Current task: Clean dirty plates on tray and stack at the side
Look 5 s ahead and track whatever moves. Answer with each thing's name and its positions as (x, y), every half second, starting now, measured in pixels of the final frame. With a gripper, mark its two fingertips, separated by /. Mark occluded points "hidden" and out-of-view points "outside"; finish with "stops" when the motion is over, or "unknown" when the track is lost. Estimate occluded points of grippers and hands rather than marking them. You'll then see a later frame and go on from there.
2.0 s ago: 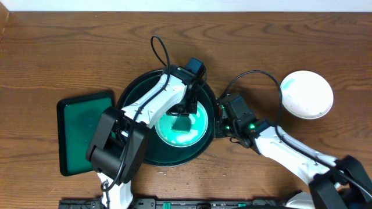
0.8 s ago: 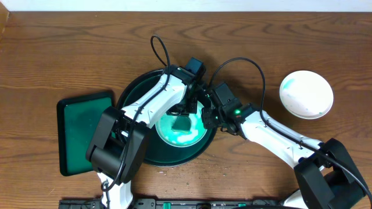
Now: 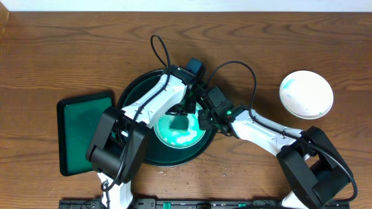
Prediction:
green sponge: (180, 119) (171, 118) (171, 117) (178, 120) (180, 120) (169, 115) (164, 114) (167, 108) (173, 105) (177, 104) (142, 106)
robot's left gripper: (177, 113)/(178, 113) (165, 109)/(167, 110) (167, 110)/(168, 110) (182, 114)/(183, 114) (180, 114)/(181, 114) (158, 111)/(159, 111) (158, 106)/(159, 106) (166, 100)/(167, 101) (176, 99)/(177, 100) (180, 99)/(181, 100) (161, 81)/(162, 81)

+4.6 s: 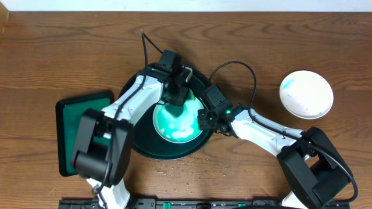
light green plate: (179, 118) (179, 120) (179, 123) (178, 123) (178, 124) (179, 124) (179, 122) (179, 122) (175, 121) (178, 111) (183, 94)
green sponge: (177, 103) (137, 106) (96, 109) (88, 126) (90, 133) stops
robot's left gripper: (179, 97)/(180, 98) (154, 81)/(155, 81) (86, 99)/(87, 98) (83, 128)/(86, 126) (87, 124)/(97, 115) (85, 112)/(102, 97) (88, 113)/(106, 98) (88, 115)/(107, 100) stops
robot's right gripper: (205, 120)/(205, 120) (205, 120)/(205, 120) (205, 120)/(205, 120) (205, 120)/(205, 120) (204, 120)/(204, 120) (204, 111)/(204, 111) (196, 103)/(209, 95) (196, 105)/(208, 103) (197, 111)/(198, 111) (198, 107)/(198, 107) (210, 81)/(210, 81)

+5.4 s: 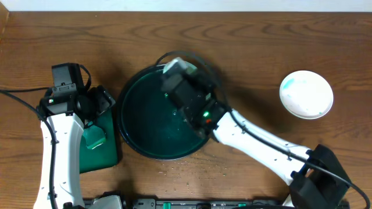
light green plate: (185, 79) (191, 87) (194, 85) (192, 85) (192, 83) (194, 84) (226, 80) (265, 74) (295, 81) (308, 91) (304, 92)
robot's right gripper: (198, 70)/(198, 70) (191, 71)/(191, 71) (190, 71)/(190, 71) (186, 72)/(186, 72) (188, 71)/(188, 71) (193, 71)/(193, 71) (213, 73)/(213, 73) (285, 65)/(285, 65) (341, 94)/(341, 94) (325, 110)/(325, 110) (316, 106)/(324, 113)

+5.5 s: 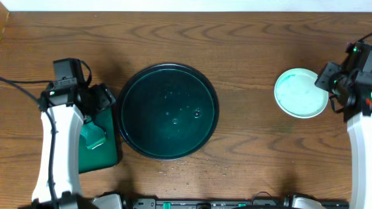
robot's left gripper: (86, 111)/(108, 97) (55, 113)/(85, 98) (33, 157)/(66, 137) (40, 161)/(72, 141) stops
robot's right gripper: (325, 70)/(337, 74) (321, 66)/(338, 67) (321, 69)/(340, 69) (314, 71)/(345, 71) (309, 70)/(351, 71) (308, 73)/(349, 76) (303, 93)/(342, 96) (298, 92)/(339, 93) (286, 112)/(322, 112) (279, 112)/(310, 113) (268, 119)/(298, 118)

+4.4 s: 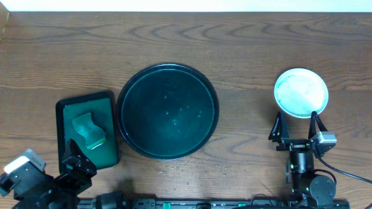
robot's left gripper: (39, 161)/(72, 141) (39, 161)/(72, 141) (39, 161)/(72, 141) (39, 161)/(72, 141) (39, 161)/(72, 141) (39, 161)/(72, 141) (42, 147)/(77, 132) (49, 125)/(79, 114) (74, 116)/(93, 108) (78, 116)/(96, 109) (93, 125)/(110, 114)
robot's right gripper: (281, 112)/(312, 112) (270, 119)/(300, 119) (266, 121)/(297, 117) (263, 122)/(294, 119) stops

